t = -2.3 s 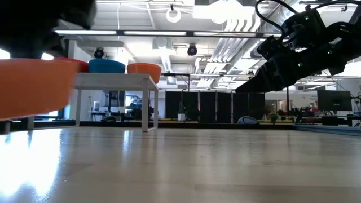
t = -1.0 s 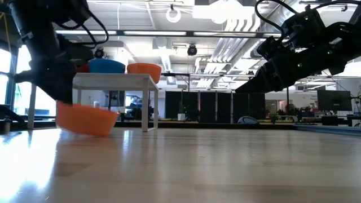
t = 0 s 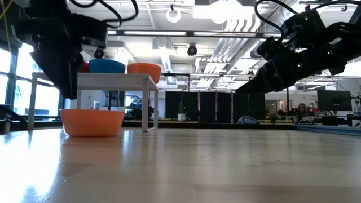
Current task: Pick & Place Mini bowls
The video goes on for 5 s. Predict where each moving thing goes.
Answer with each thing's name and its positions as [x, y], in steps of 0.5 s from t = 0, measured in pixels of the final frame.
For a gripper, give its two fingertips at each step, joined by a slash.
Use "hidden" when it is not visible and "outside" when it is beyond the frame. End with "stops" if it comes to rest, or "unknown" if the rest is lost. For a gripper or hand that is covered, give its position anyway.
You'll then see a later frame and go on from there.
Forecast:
orange mini bowl: [92, 122] [93, 110] [94, 97] [140, 20] [142, 36] [144, 61] [144, 67] [144, 71] stops
robot's left gripper: [75, 97]/[69, 96] [86, 117]/[76, 121] [82, 115]/[81, 115] [141, 16]/[141, 16] [147, 30]/[147, 30] [147, 59]/[147, 59] [147, 60]/[147, 60] [145, 60]/[145, 60] [153, 41]/[153, 41] [168, 32]/[168, 32] [144, 36]/[144, 36]
robot's right gripper: [236, 92]/[236, 92] [236, 93]/[236, 93] [236, 93]/[236, 93] [236, 93]/[236, 93] [236, 93]/[236, 93] [236, 93]/[236, 93] [236, 93]/[236, 93] [236, 93]/[236, 93] [236, 94]/[236, 94] [238, 93]/[238, 93] [252, 67]/[252, 67]

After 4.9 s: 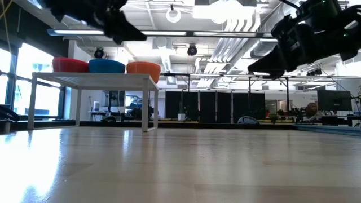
robot's left gripper: [149, 36]/[149, 36] [126, 38]/[126, 38] [108, 46]/[108, 46] [99, 59]/[99, 59] stops
robot's right gripper: [246, 69]/[246, 69] [270, 58]/[270, 58] [274, 46]/[274, 46] [273, 51]/[273, 51] [276, 58]/[276, 58] [274, 64]/[274, 64] stops

